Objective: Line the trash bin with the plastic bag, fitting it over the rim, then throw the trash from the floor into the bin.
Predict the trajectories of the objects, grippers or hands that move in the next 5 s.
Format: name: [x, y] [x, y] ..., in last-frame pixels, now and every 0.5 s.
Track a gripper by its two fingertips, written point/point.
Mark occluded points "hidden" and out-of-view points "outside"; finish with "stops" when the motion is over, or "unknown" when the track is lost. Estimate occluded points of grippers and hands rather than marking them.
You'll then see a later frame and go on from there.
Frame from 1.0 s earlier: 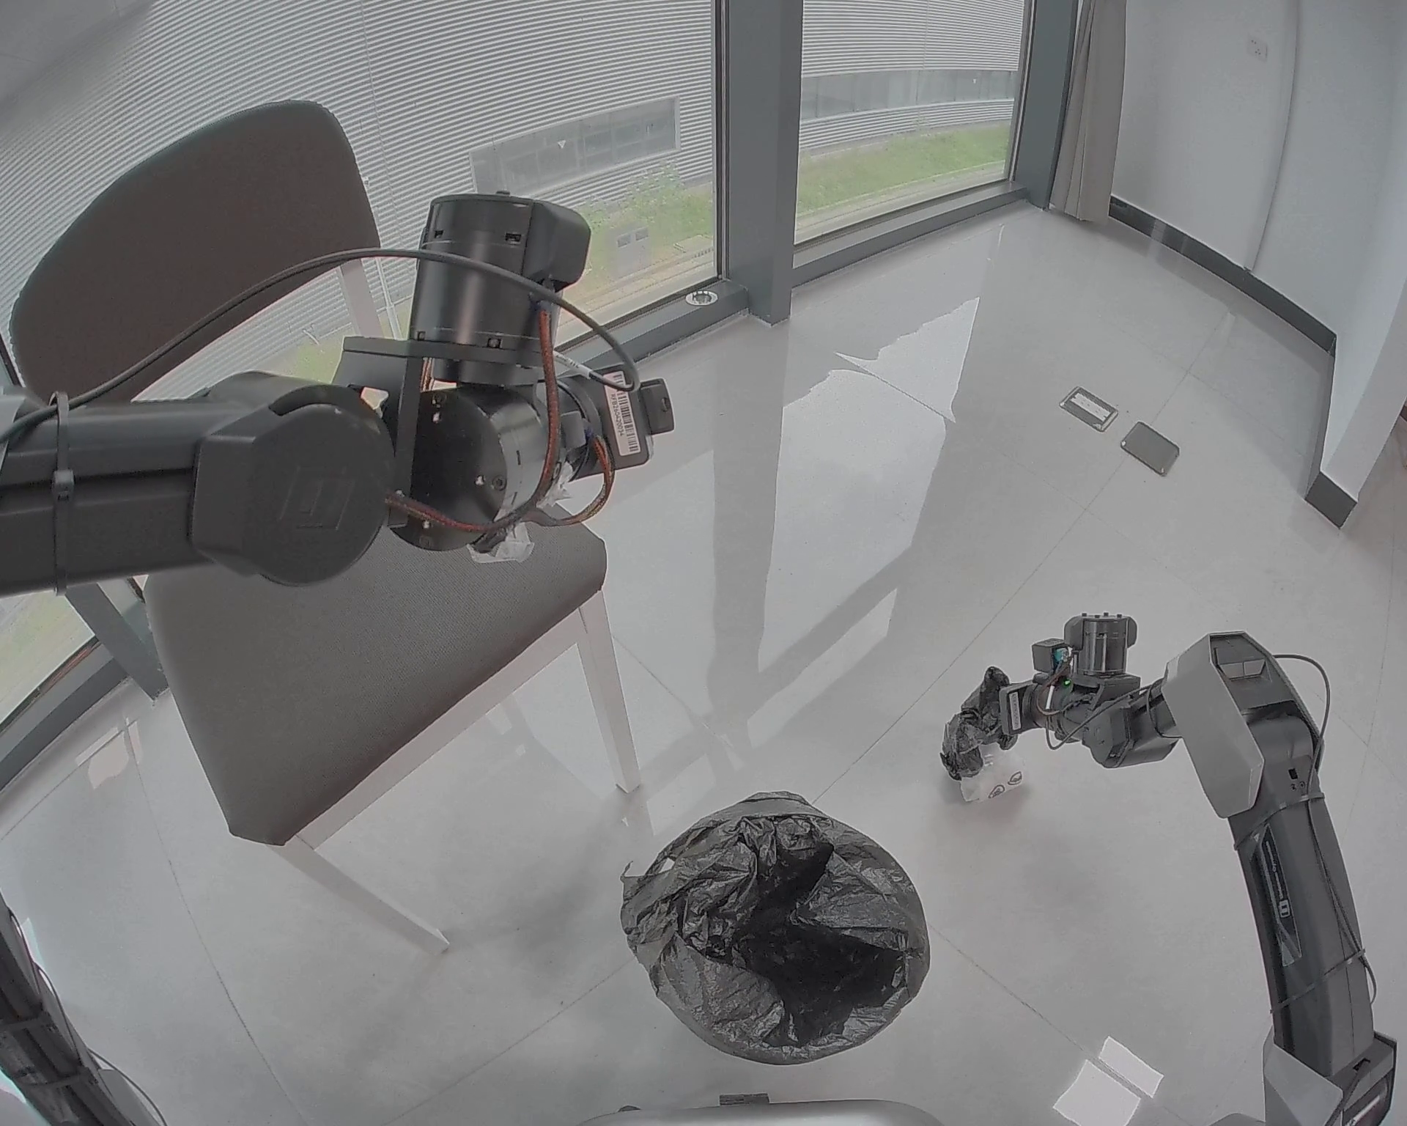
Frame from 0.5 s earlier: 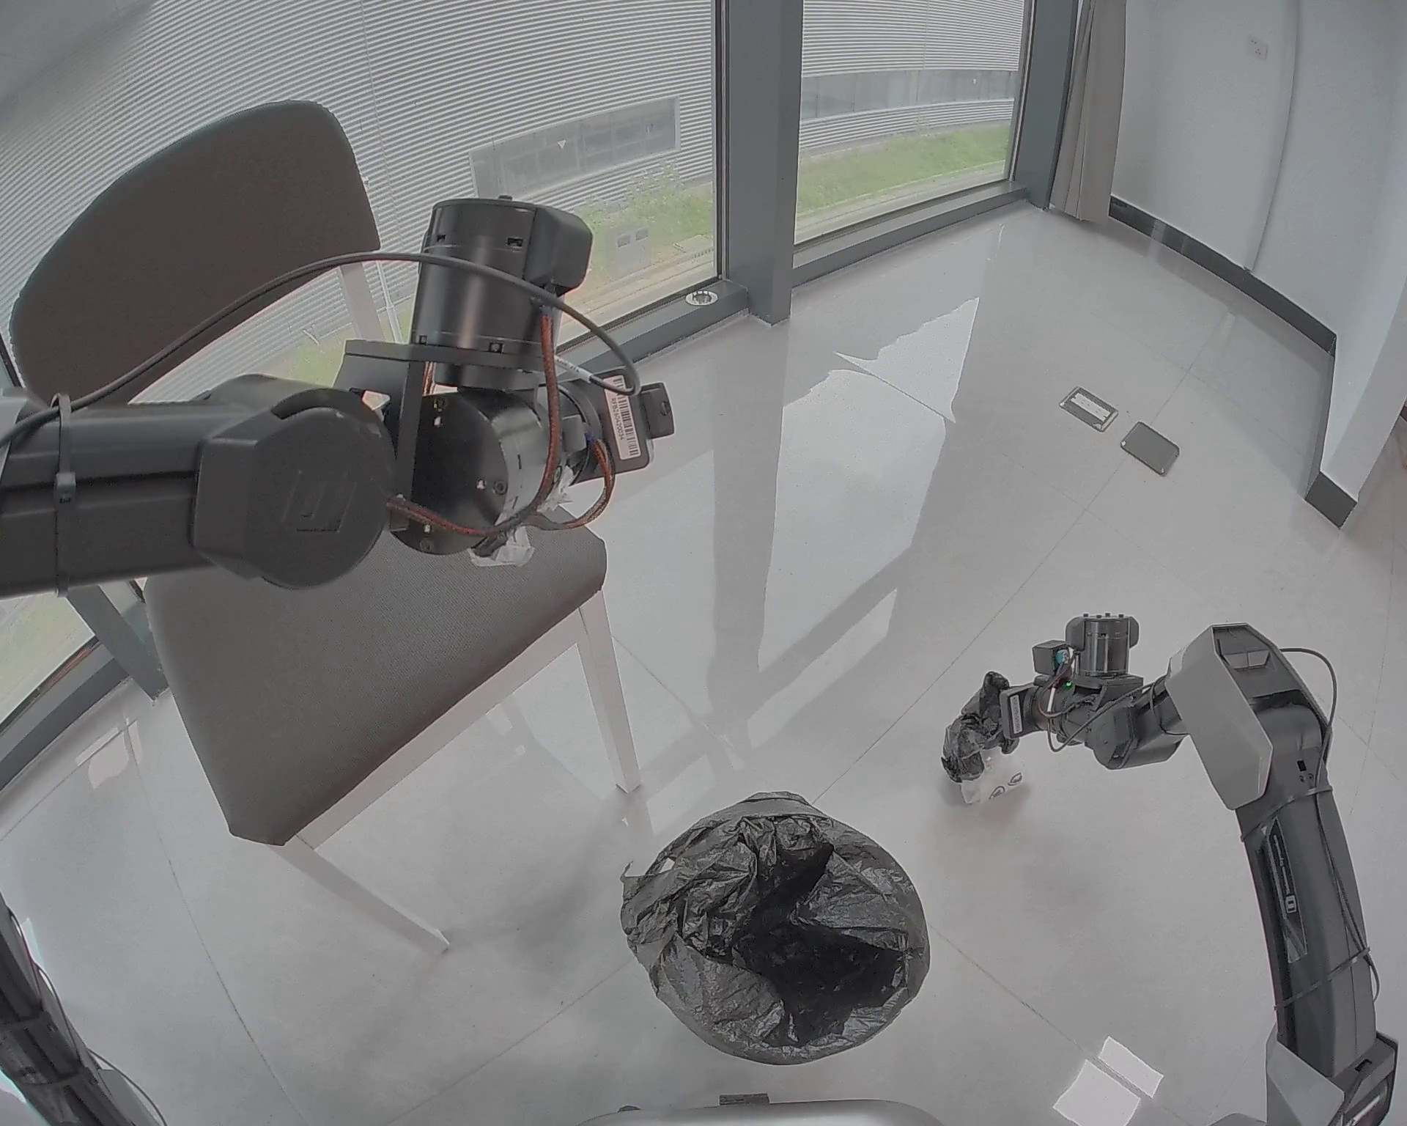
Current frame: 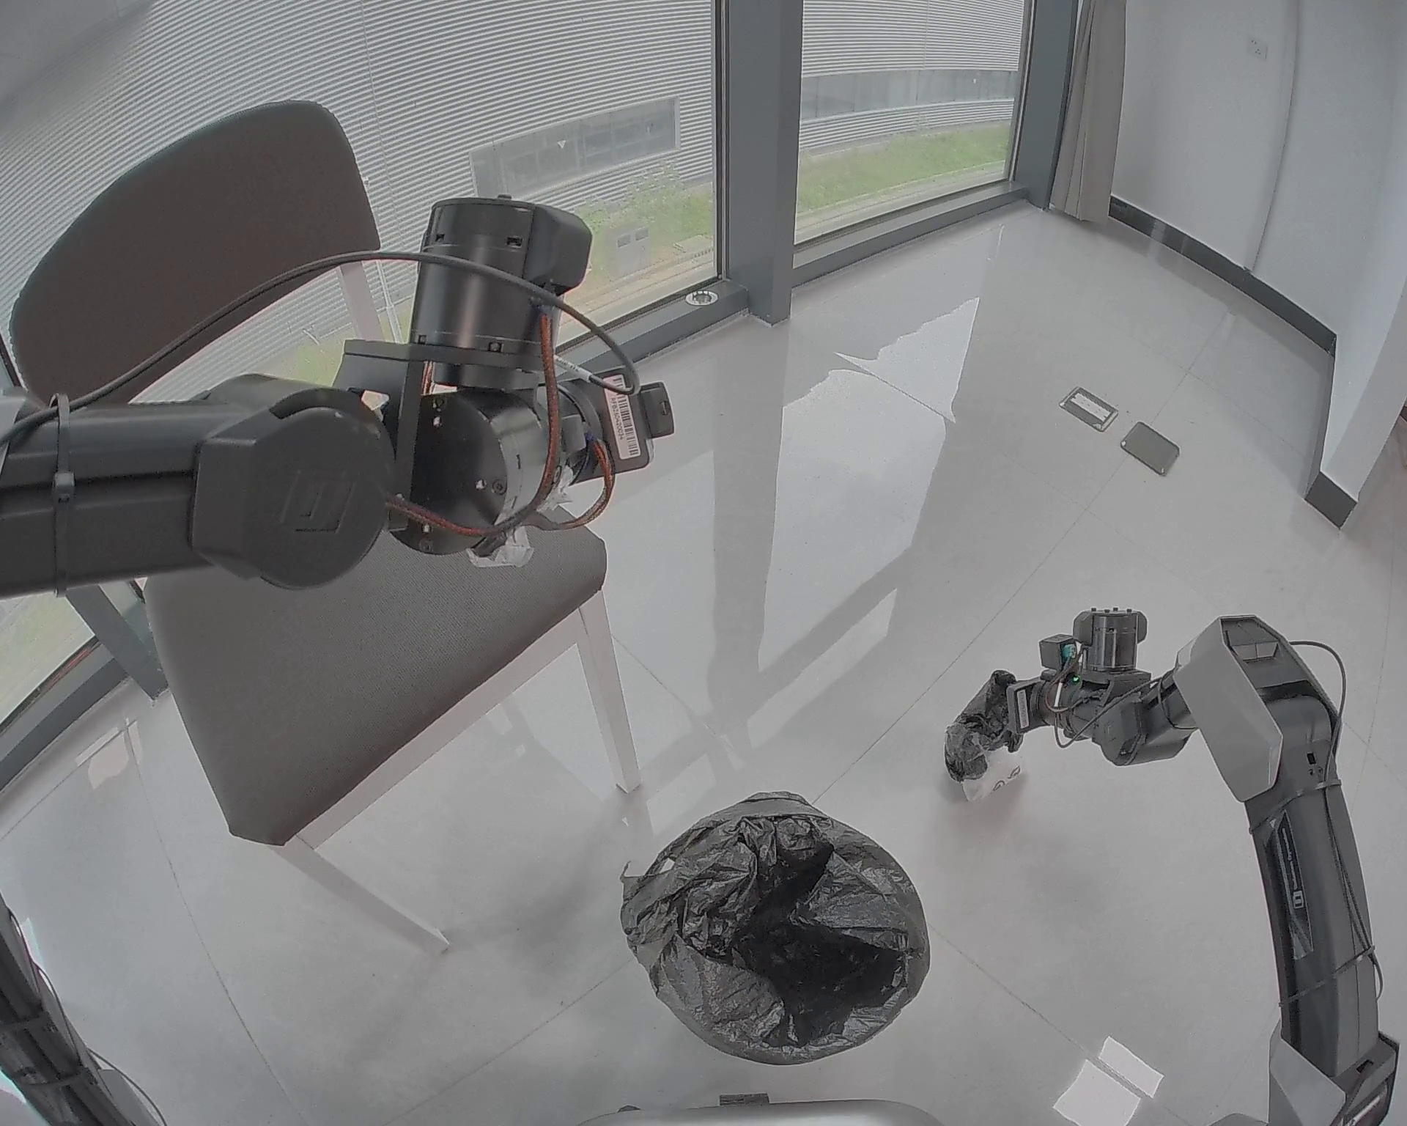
crumpled black and white plastic trash: [983, 737] [978, 719] [978, 722] [979, 721] [981, 704] [969, 659] [919, 677] [844, 813] [778, 912] [753, 949] [761, 968]
robot's left gripper: [512, 440]/[656, 406] [519, 446]/[663, 413] [523, 448]/[666, 416] [528, 455]/[671, 424] [529, 457]/[672, 426] [527, 494]/[669, 468] [514, 536]/[652, 514] [496, 545]/[629, 522] [472, 511]/[606, 482] [459, 497]/[593, 464] [344, 409]/[475, 385]
robot's right gripper: [1012, 686]/[1015, 685] [993, 690]/[1035, 677] [980, 685]/[1043, 667] [974, 724]/[1023, 710] [999, 703]/[1001, 702] [995, 662]/[998, 661] [912, 667]/[916, 665] [849, 868]/[853, 863] [816, 905]/[819, 901] [758, 936]/[836, 855] [877, 735]/[975, 687]

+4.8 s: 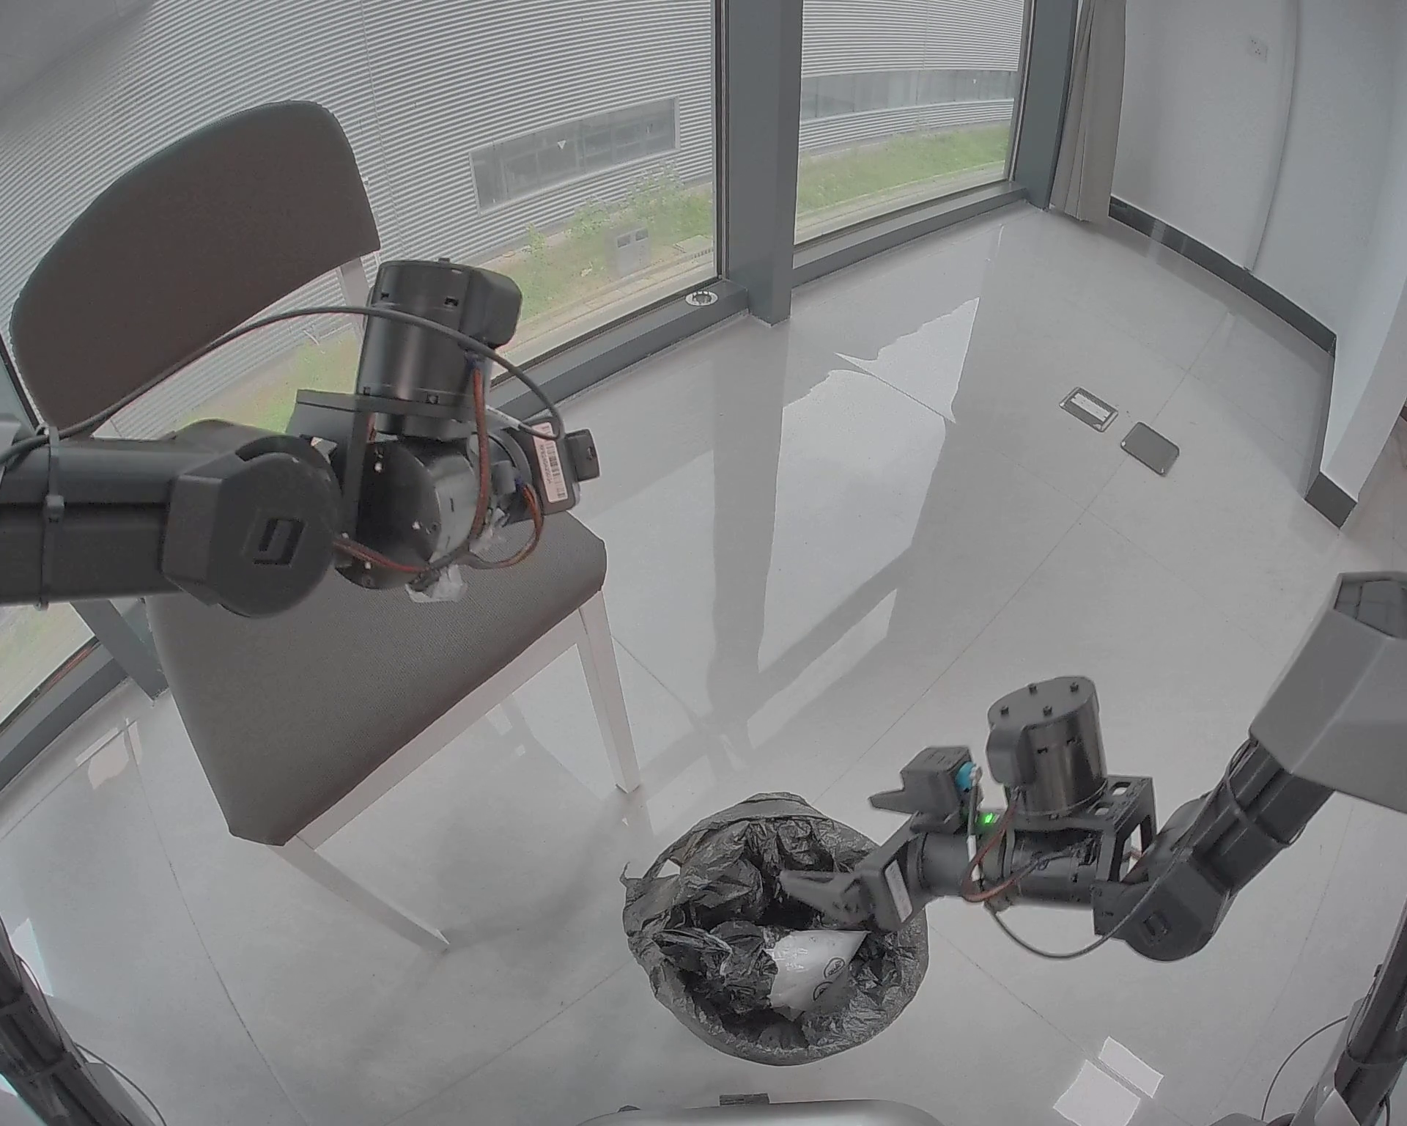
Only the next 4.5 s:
robot's left gripper: [433, 472]/[567, 437] [182, 380]/[312, 362] outside outside outside outside outside outside/[84, 951] [77, 947]/[180, 1003] [72, 942]/[174, 998]
robot's right gripper: [801, 851]/[889, 784] [1026, 578]/[1132, 554] [1395, 609]/outside outside outside [1350, 923]/outside [1331, 939]/[1404, 890] stops

